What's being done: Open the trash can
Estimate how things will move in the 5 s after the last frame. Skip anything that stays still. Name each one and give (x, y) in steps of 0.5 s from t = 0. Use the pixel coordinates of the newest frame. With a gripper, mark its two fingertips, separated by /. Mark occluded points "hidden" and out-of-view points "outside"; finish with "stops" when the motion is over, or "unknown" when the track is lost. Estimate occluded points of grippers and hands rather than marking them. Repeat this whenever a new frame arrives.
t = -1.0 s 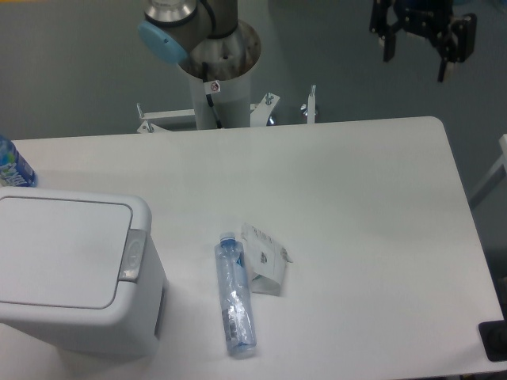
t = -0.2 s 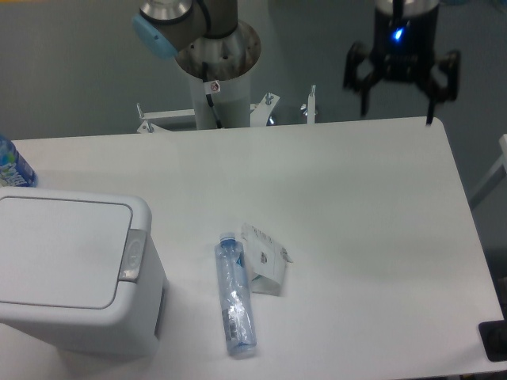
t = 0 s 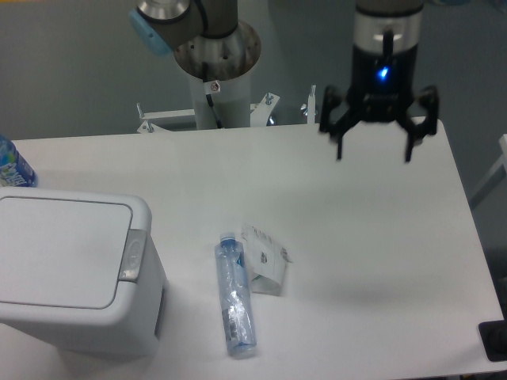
white trash can lid: (60, 252) (60, 252) (60, 252) (60, 252) (60, 252) (60, 252) (60, 252) (60, 252) (48, 244) (6, 215) (5, 215)
gripper: (404, 163)/(340, 161) (298, 229)/(235, 223) (222, 256)/(159, 248) (196, 266)/(133, 256) (198, 272)/(136, 263) (199, 274)/(138, 266) (199, 274)/(137, 265) (198, 274)/(137, 265) (199, 274)/(137, 266) (199, 275)/(138, 267) (201, 279)/(133, 266)

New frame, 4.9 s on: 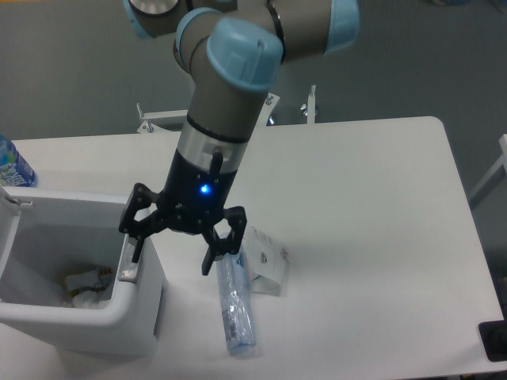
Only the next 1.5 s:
gripper: (198, 275)/(134, 265) (283, 265)/(209, 255) (369, 235)/(293, 229) (418, 204)/(353, 195)

